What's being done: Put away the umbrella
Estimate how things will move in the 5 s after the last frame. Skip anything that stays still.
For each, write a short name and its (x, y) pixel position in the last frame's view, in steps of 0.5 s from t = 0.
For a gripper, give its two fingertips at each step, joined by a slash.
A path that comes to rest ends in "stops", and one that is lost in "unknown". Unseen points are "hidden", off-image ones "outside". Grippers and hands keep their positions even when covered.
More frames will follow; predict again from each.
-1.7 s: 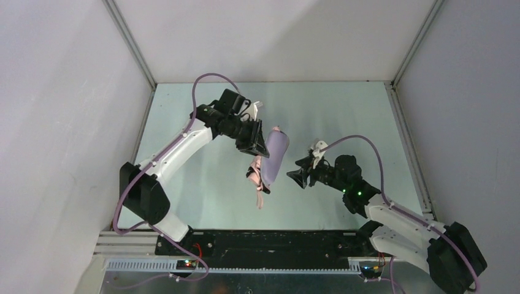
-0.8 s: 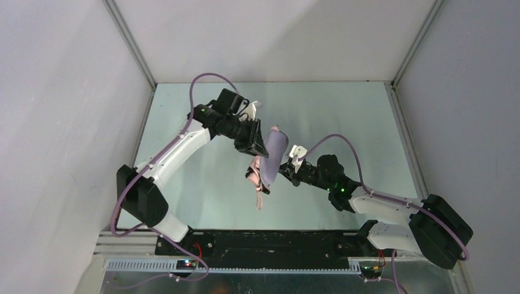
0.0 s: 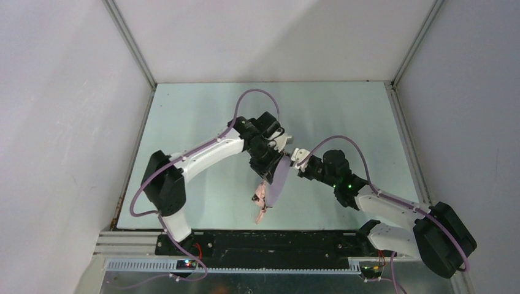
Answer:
robot's left gripper: (267, 180)/(270, 183) (270, 183)/(282, 190) (284, 186)/(285, 186) (278, 184)/(280, 186) (279, 184)/(281, 186) (279, 182)/(281, 184) (271, 178)/(285, 192) (273, 184)/(283, 192) (275, 185)/(279, 188) (273, 184)/(277, 187) (271, 181)/(275, 185)
robot's right gripper: (293, 160)/(293, 160) (301, 163)/(301, 163) (306, 162)/(306, 162) (306, 166)/(306, 166) (308, 163)/(308, 163) (330, 148)/(343, 149) (326, 156)/(327, 171) (316, 170)/(314, 184) (309, 171)/(307, 185) (301, 164)/(300, 176) (298, 162)/(297, 175)

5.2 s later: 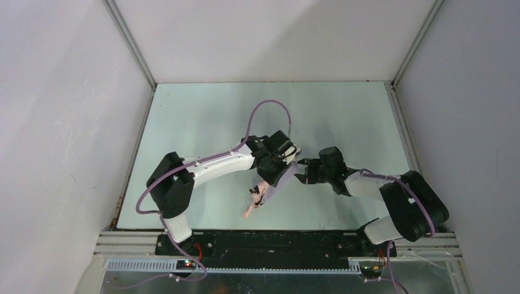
lavender umbrella case: (276, 183) (275, 181) (278, 180) (280, 178) (284, 175) (284, 176) (284, 177) (282, 177) (280, 178) (281, 178) (284, 176)
pink and black folded umbrella: (270, 184) (268, 184) (272, 182) (274, 180) (279, 178) (278, 177) (276, 177) stops
robot's left gripper: (271, 181)/(275, 184) (269, 181)/(273, 185) (273, 181)/(277, 185) (275, 181)/(279, 185) (269, 177)/(284, 188) (274, 144)/(292, 150) (282, 145)/(298, 149) (277, 158)/(291, 164) (273, 161)/(287, 167) (273, 163)/(291, 167) (273, 180)/(290, 187)
robot's right gripper: (295, 163)/(294, 173) (293, 165)/(293, 165) (298, 159)/(298, 159) (299, 156)/(299, 156) (303, 149)/(303, 149) stops

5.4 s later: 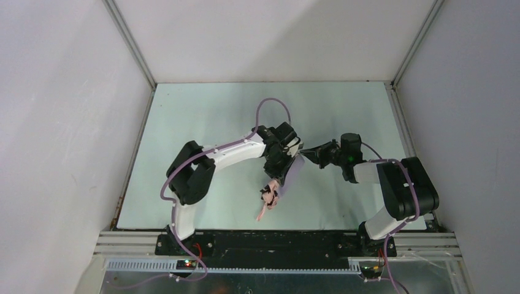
lavender umbrella case: (286, 175) (285, 177) (284, 180) (283, 181) (282, 181) (284, 182) (288, 185) (293, 187) (293, 175) (293, 162) (294, 143)
pink and black folded umbrella: (277, 183) (276, 184) (275, 185) (274, 186) (274, 187) (275, 188) (278, 191) (281, 193) (285, 182) (288, 171) (292, 152)
robot's left gripper: (278, 182)/(281, 183) (278, 181)/(282, 183) (277, 182)/(282, 184) (269, 177)/(287, 184) (276, 187)/(282, 191) (278, 186)/(285, 190) (281, 181)/(287, 185) (287, 185)/(293, 191) (286, 182)/(297, 194) (267, 162)/(285, 173) (242, 168)/(262, 173)
robot's right gripper: (301, 151)/(301, 151) (300, 149)/(300, 149) (293, 154)/(293, 154) (295, 163)/(295, 163) (292, 165)/(292, 165) (290, 169)/(292, 170) (312, 153)/(324, 171) (299, 162)/(309, 184) (301, 181)/(305, 187) (299, 157)/(304, 162) (297, 136)/(305, 136)

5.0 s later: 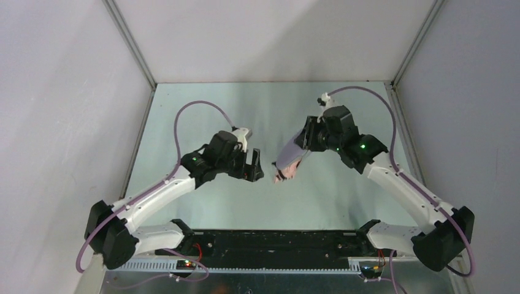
lavender umbrella case: (293, 150) (289, 143) (286, 168) (290, 168) (285, 173) (302, 161) (301, 164) (300, 168) (298, 173) (300, 177) (304, 178)
pink and black folded umbrella: (292, 160) (289, 150) (289, 173) (293, 173) (289, 177) (300, 167) (298, 169) (296, 171) (293, 174) (295, 178) (299, 177)
robot's left gripper: (244, 169)/(263, 175) (234, 162)/(254, 165) (229, 174)/(249, 177) (231, 174)/(251, 176) (231, 173)/(251, 176) (246, 165)/(264, 175) (266, 158)/(279, 177) (276, 170)/(285, 189) (278, 181)/(279, 186) (280, 185)/(283, 191) (286, 184)/(290, 189)
robot's right gripper: (296, 141)/(304, 141) (286, 138)/(294, 135) (283, 165)/(291, 162) (296, 126)/(306, 123) (285, 168)/(293, 165) (307, 150)/(313, 157) (299, 162)/(303, 171) (298, 163)/(302, 174) (294, 164)/(303, 183) (302, 166)/(315, 186) (301, 172)/(317, 189)

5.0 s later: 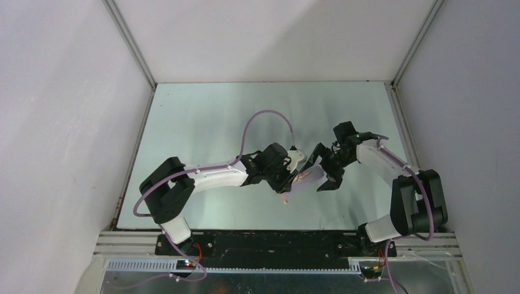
lavender umbrella case: (305, 178) (302, 179) (300, 180) (298, 179) (291, 155) (287, 109) (289, 66) (295, 65) (296, 66) (294, 67) (291, 68)
pink and black folded umbrella: (300, 177) (298, 177) (297, 178) (295, 177) (288, 157) (284, 114) (284, 71) (289, 69) (291, 70) (288, 71) (286, 73)
robot's left gripper: (286, 184)/(290, 189) (283, 183)/(290, 191) (281, 184)/(288, 190) (281, 184)/(287, 190) (267, 171)/(273, 179) (264, 109)/(271, 116) (266, 82)/(276, 85) (269, 80)/(279, 83) (270, 81)/(280, 83) (270, 84)/(280, 86) (269, 85)/(279, 88)
robot's right gripper: (301, 173)/(317, 190) (295, 179)/(310, 194) (292, 180)/(309, 196) (304, 165)/(320, 180) (309, 163)/(319, 170) (301, 120)/(304, 127) (315, 77)/(308, 78) (308, 79)/(299, 82) (310, 82)/(303, 83) (312, 81)/(306, 82) (302, 84)/(302, 84)

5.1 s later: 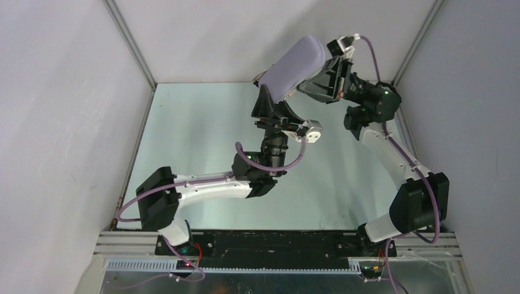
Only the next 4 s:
lavender umbrella case: (291, 68) (290, 86) (298, 122) (304, 138) (302, 159) (299, 183) (306, 190) (311, 190) (307, 159)
pink and black folded umbrella: (286, 73) (285, 89) (293, 127) (300, 143) (298, 162) (295, 185) (302, 190) (307, 192) (305, 166)
robot's left gripper: (267, 85)/(278, 87) (262, 97)/(272, 100) (280, 136)/(289, 142) (285, 150)/(294, 156) (285, 160)/(293, 167) (283, 185)/(289, 192) (293, 189)/(298, 197) (293, 189)/(304, 204) (278, 162)/(295, 172)
robot's right gripper: (297, 86)/(297, 86) (281, 107)/(281, 107) (294, 134)/(294, 135) (307, 147)/(308, 159) (309, 157)/(315, 163) (308, 173)/(326, 182) (302, 178)/(317, 197) (306, 187)/(314, 197) (301, 159)/(308, 165)

